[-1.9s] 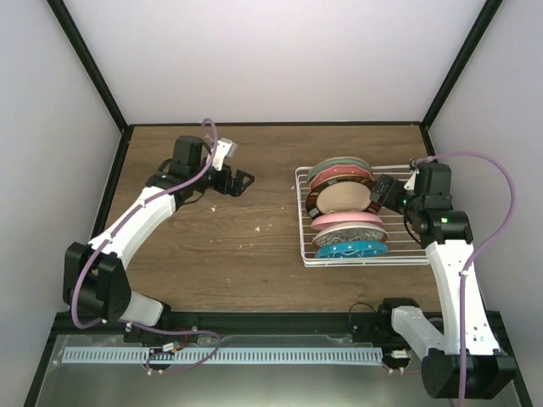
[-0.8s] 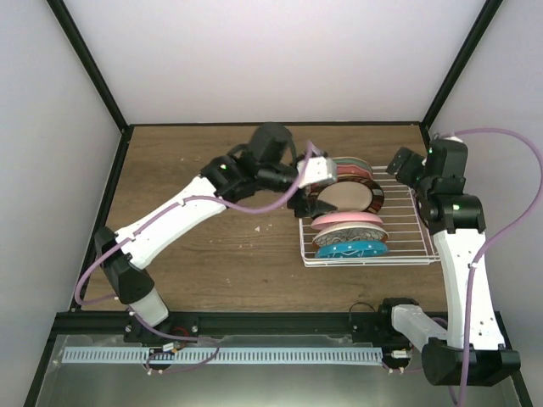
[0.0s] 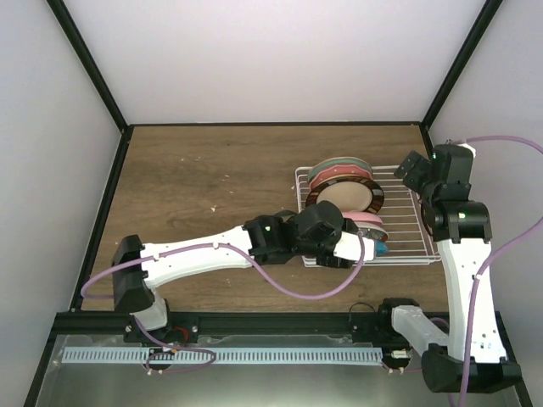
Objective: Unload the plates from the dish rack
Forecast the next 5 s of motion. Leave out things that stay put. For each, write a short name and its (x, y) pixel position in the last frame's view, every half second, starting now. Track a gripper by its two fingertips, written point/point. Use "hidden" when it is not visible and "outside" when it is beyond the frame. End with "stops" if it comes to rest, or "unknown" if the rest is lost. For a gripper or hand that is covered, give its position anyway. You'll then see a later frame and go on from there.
blue polka-dot plate: (351, 249) (351, 249) hidden hidden hidden hidden (353, 227) (304, 172) (238, 146) (244, 164) (248, 164)
robot's left gripper: (359, 231)/(358, 256) (362, 238)/(362, 261) (361, 240)/(361, 256) (361, 236)/(361, 243) (362, 235)/(363, 242) (365, 229)/(365, 236) (358, 213)/(359, 222) (304, 164)/(308, 172) (201, 112)/(207, 112) (226, 154)/(230, 152) (228, 157)/(232, 154)
robot's right gripper: (409, 158)/(441, 178) (412, 166)/(445, 187) (413, 165)/(446, 186) (419, 162)/(453, 183) (417, 164)/(450, 185) (409, 170)/(441, 191) (406, 169)/(437, 191) (401, 167)/(431, 188) (399, 160)/(427, 180) (407, 159)/(436, 182) (412, 160)/(441, 185)

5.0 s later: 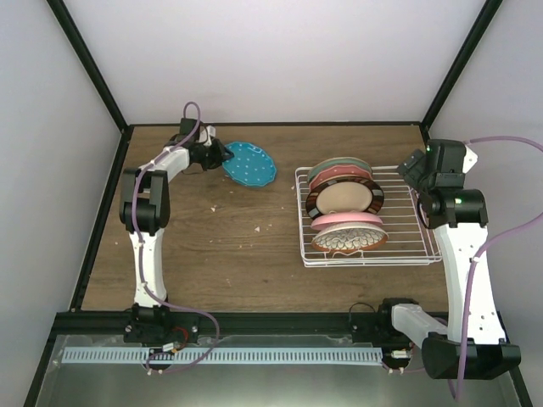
robot's left gripper: (228, 157)/(232, 154) (218, 170)/(235, 158) (190, 141)/(213, 132) (300, 158)/(310, 183) (311, 215)/(314, 239) (333, 220)/(335, 240) (337, 224)/(339, 242) (341, 226)/(342, 232) stops
robot's right gripper: (412, 160)/(441, 185) (411, 162)/(439, 186) (412, 161)/(441, 186) (404, 164)/(433, 187) (400, 165)/(430, 185) (402, 165)/(433, 185) (404, 168)/(436, 188) (407, 171)/(439, 191) (407, 175)/(439, 196) (407, 179)/(437, 200) (406, 182)/(437, 203)

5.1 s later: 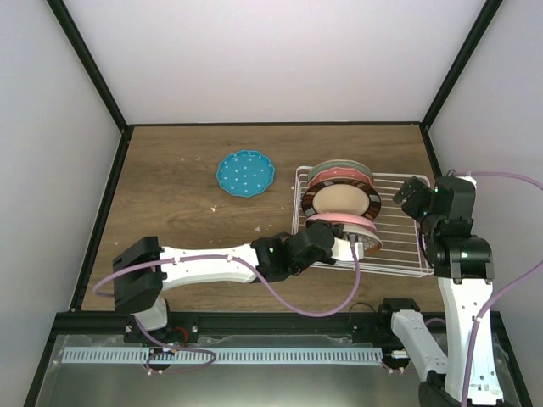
floral plate with orange rim: (344, 237) (354, 228) (362, 221) (313, 185) (201, 119) (169, 151) (176, 165) stops
robot's left gripper: (343, 226)/(344, 228) (349, 217)/(349, 219) (350, 210)/(351, 212) (313, 179)/(314, 181) (173, 109)/(175, 110) (140, 159)/(141, 159) (151, 172)/(152, 171) (146, 188)/(157, 175) (116, 141)/(138, 126) (299, 153)/(308, 187) (325, 198)/(321, 229)
robot's right gripper: (406, 182)/(436, 203) (402, 185)/(431, 207) (402, 184)/(431, 206) (403, 175)/(432, 197) (399, 168)/(428, 189) (398, 165)/(427, 184) (402, 162)/(432, 183) (402, 160)/(432, 180) (403, 164)/(433, 184) (402, 167)/(431, 187) (404, 168)/(434, 189)

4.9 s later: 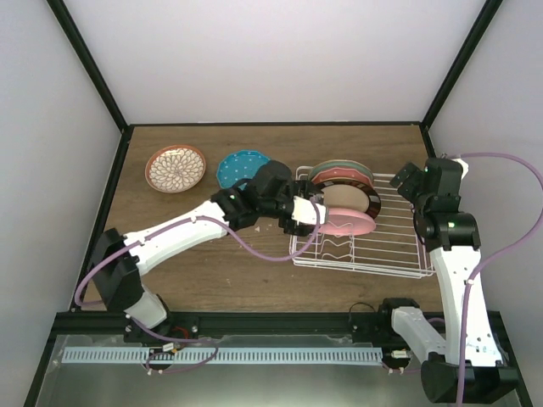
plain pink plate: (339, 222) (340, 225) (344, 223) (353, 201) (294, 144) (206, 186) (214, 217) (226, 232) (225, 236) stops
robot's left gripper: (323, 195)/(319, 227) (332, 208)/(329, 230) (338, 206)/(338, 214) (343, 188)/(343, 193) (240, 105)/(244, 109) (191, 192)/(194, 191) (203, 229)/(205, 227) (210, 237)/(213, 235) (205, 251)/(219, 238) (175, 233)/(198, 217) (237, 111)/(260, 117)
robot's right gripper: (404, 168)/(434, 189) (406, 169)/(436, 190) (407, 171)/(437, 192) (405, 174)/(435, 195) (403, 175)/(433, 195) (396, 174)/(425, 193) (394, 174)/(424, 193) (398, 175)/(428, 194) (403, 179)/(433, 200) (403, 179)/(433, 201) (401, 176)/(429, 197)

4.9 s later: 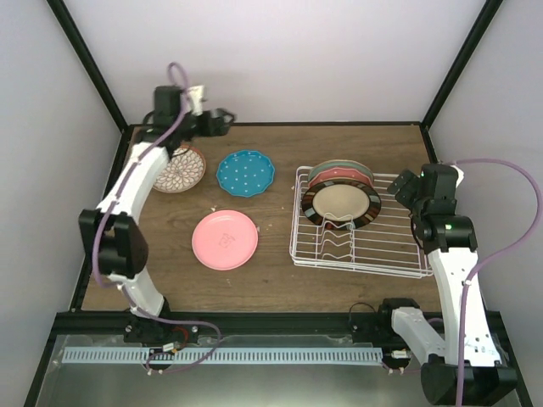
cream plate with dark striped rim: (341, 203) (341, 203) (341, 203) (341, 202) (346, 195) (347, 182) (226, 108) (219, 196) (226, 228) (225, 239) (223, 239)
robot's left gripper: (212, 118)/(236, 118) (321, 159)/(326, 185) (333, 176)/(335, 199) (338, 177)/(339, 180) (347, 178)/(347, 181) (339, 158)/(340, 160) (195, 95)/(197, 95) (190, 193)/(191, 192) (198, 225)/(199, 224) (199, 233)/(200, 232) (194, 239)/(207, 226)

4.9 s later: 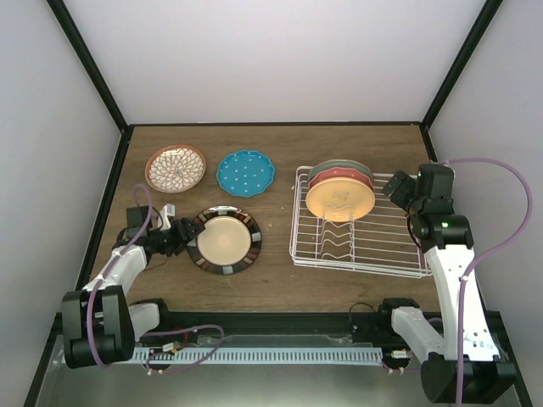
yellow plate: (340, 199) (340, 199) (340, 199) (340, 199) (340, 199) (340, 199) (340, 199) (342, 196) (353, 179) (276, 135) (231, 192)
robot's left gripper: (195, 237)/(206, 227) (183, 219)/(201, 203) (184, 225)/(204, 210) (206, 107)/(232, 111) (333, 156)/(338, 176) (347, 171)/(348, 188) (346, 178)/(347, 183) (345, 176)/(345, 178) (352, 150)/(353, 152) (278, 106)/(279, 107) (193, 186)/(194, 186)

